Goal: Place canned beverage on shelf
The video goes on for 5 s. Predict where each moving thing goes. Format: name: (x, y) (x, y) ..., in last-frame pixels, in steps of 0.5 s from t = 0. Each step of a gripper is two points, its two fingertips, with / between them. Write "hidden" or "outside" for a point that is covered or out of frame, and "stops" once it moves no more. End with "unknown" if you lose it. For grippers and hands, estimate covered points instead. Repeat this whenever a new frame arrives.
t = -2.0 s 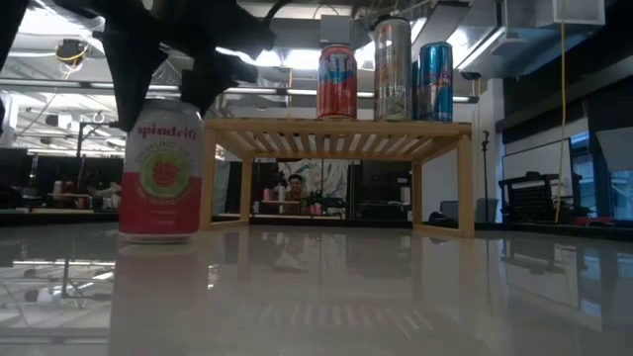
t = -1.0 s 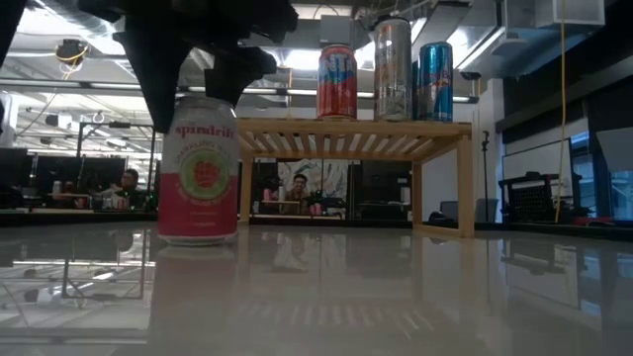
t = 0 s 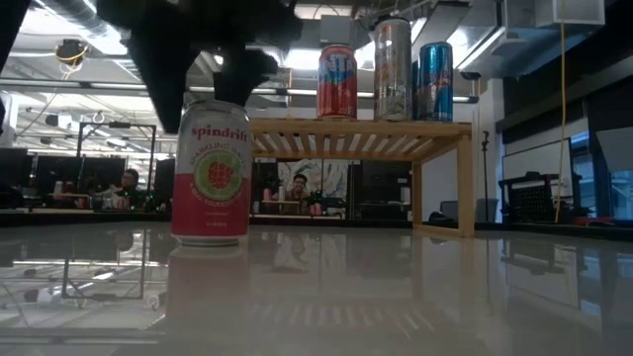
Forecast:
pink and white Spindrift can: (213, 173) (213, 173) (213, 173) (213, 173) (213, 173) (220, 157) (256, 79) (280, 41) (284, 60) (289, 80) (290, 88)
robot's left gripper: (225, 139)/(173, 137) (253, 59)/(251, 23) (235, 81)/(245, 57) (225, 107)/(234, 87) (221, 135)/(230, 125) (204, 159)/(206, 154) (235, 70)/(235, 49) (282, 10)/outside (277, 51)/(280, 43) (284, 83)/(286, 75) (285, 87)/(286, 79)
robot's right gripper: outside outside outside outside outside outside outside outside outside/(445, 13) outside/(444, 18) outside/(446, 19)

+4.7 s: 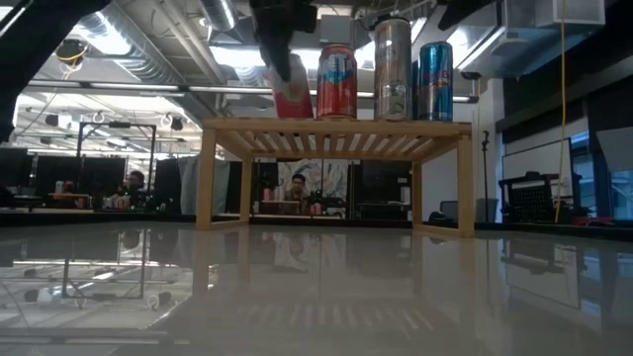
robot's left gripper: (287, 87)/(288, 79) (285, 87)/(288, 79) (285, 88)/(287, 79) (285, 86)/(285, 81) (296, 71)/(293, 68) (293, 22)/(297, 18) outside outside outside outside outside
robot's right gripper: outside/(446, 19) outside/(445, 19) outside/(445, 19) outside/(445, 19) outside/(445, 19) outside/(444, 18) outside outside outside outside outside

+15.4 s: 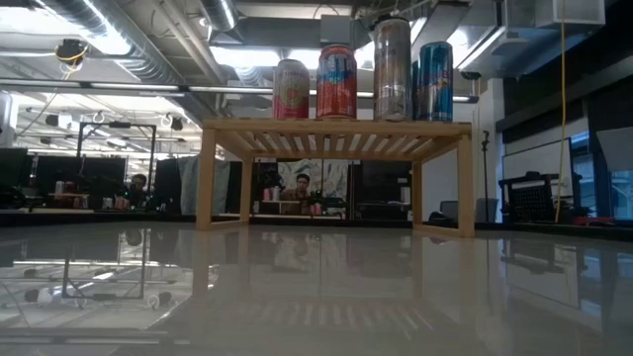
pink and white Spindrift can: hidden (381, 4) (355, 87) (342, 140) (337, 166) (329, 168) (329, 168) (329, 168) (329, 168) (347, 166) (342, 160)
robot's left gripper: outside outside outside outside outside outside outside (243, 82)/(250, 36) (257, 151)/(273, 125) (296, 176)/(313, 147) (294, 156)/(300, 104)
robot's right gripper: outside outside outside/(366, 50) (365, 113)/(372, 136) (335, 105)/(348, 137) (325, 36)/(333, 88) outside/(451, 1) outside/(414, 60) outside/(369, 110) (359, 39)/(358, 134) (440, 126)/(408, 191)

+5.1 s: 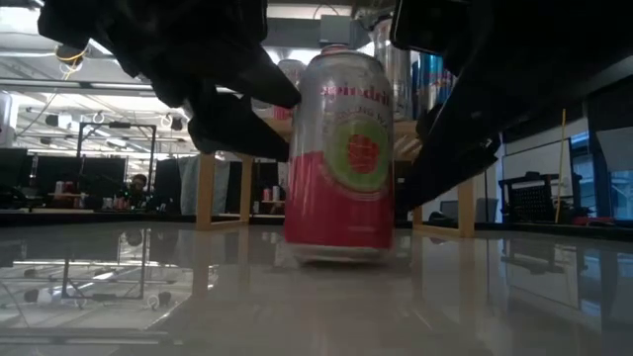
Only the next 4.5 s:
pink and white Spindrift can: (341, 158) (336, 161) (336, 161) (336, 161) (336, 161) (328, 137) (310, 80) (292, 23) (277, 23) (279, 62)
robot's left gripper: (291, 156)/(295, 103) (264, 96)/outside outside (340, 21)/outside (339, 88)/(383, 29) (324, 137)/(369, 94) (329, 131)/(360, 95) outside outside (286, 55)/(288, 35)
robot's right gripper: (428, 132)/(403, 192) (432, 76)/(405, 156) outside/(487, 24) outside/(610, 17) outside outside outside outside outside/(507, 28) outside/(492, 37)

